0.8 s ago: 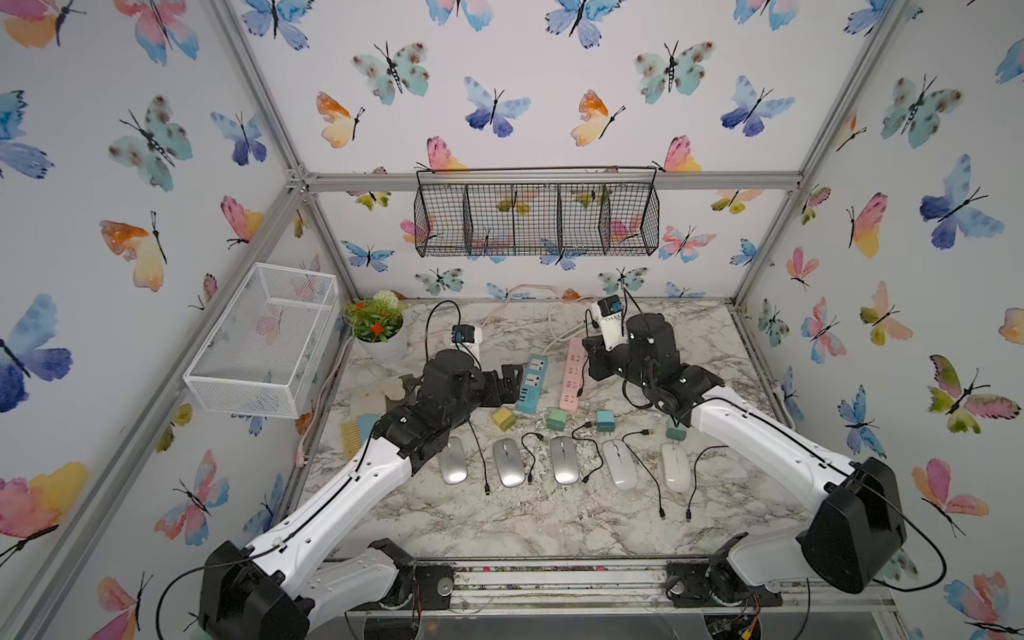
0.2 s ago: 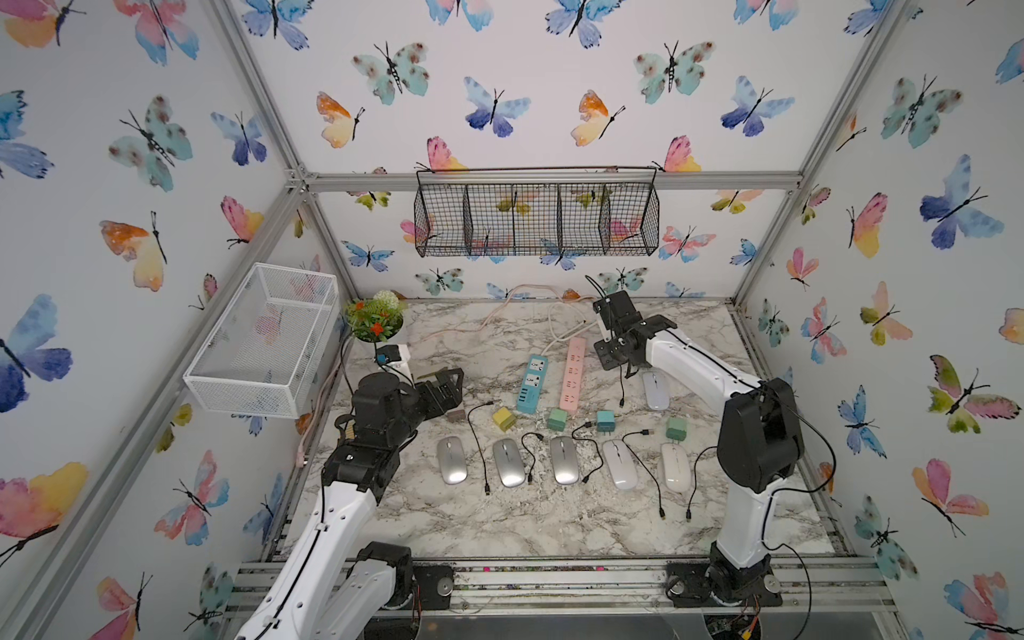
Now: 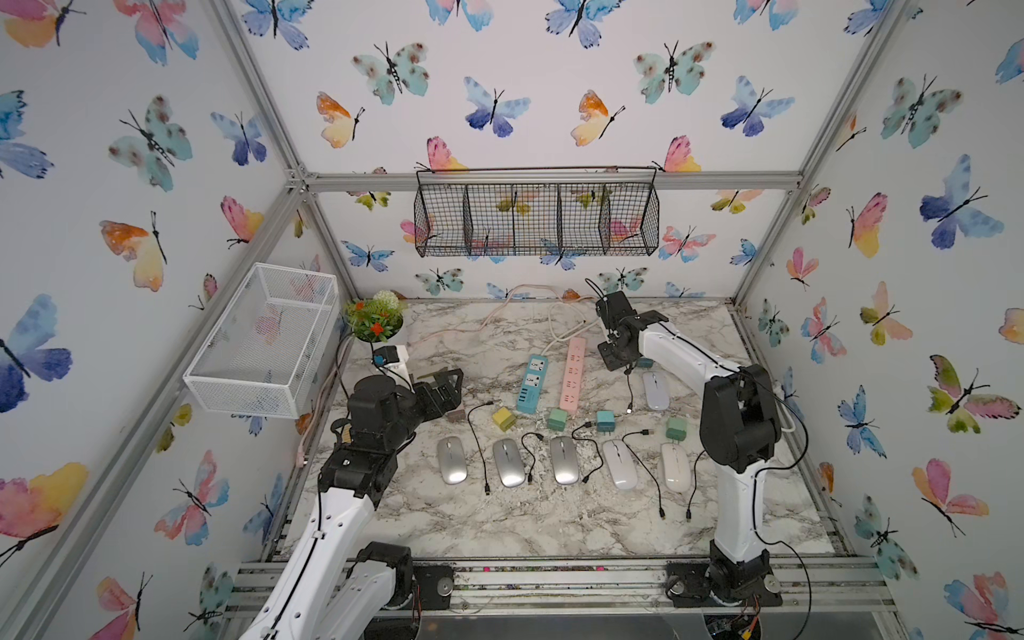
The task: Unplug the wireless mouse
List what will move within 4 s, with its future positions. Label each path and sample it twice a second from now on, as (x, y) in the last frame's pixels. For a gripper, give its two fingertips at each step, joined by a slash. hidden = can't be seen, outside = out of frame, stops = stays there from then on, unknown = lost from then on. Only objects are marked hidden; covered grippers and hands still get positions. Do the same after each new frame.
robot's left gripper: (426, 384)/(461, 372) (426, 389)/(461, 376) (428, 397)/(462, 382) (404, 389)/(441, 372) (399, 376)/(440, 363) (400, 370)/(441, 358) (368, 376)/(413, 363) (385, 400)/(427, 392) (395, 407)/(435, 404)
robot's right gripper: (619, 352)/(619, 351) (622, 360)/(623, 360) (621, 367)/(629, 363) (618, 356)/(643, 350) (620, 359)/(657, 353) (645, 354)/(686, 353) (672, 355)/(715, 360) (661, 377)/(701, 377) (667, 392)/(707, 392)

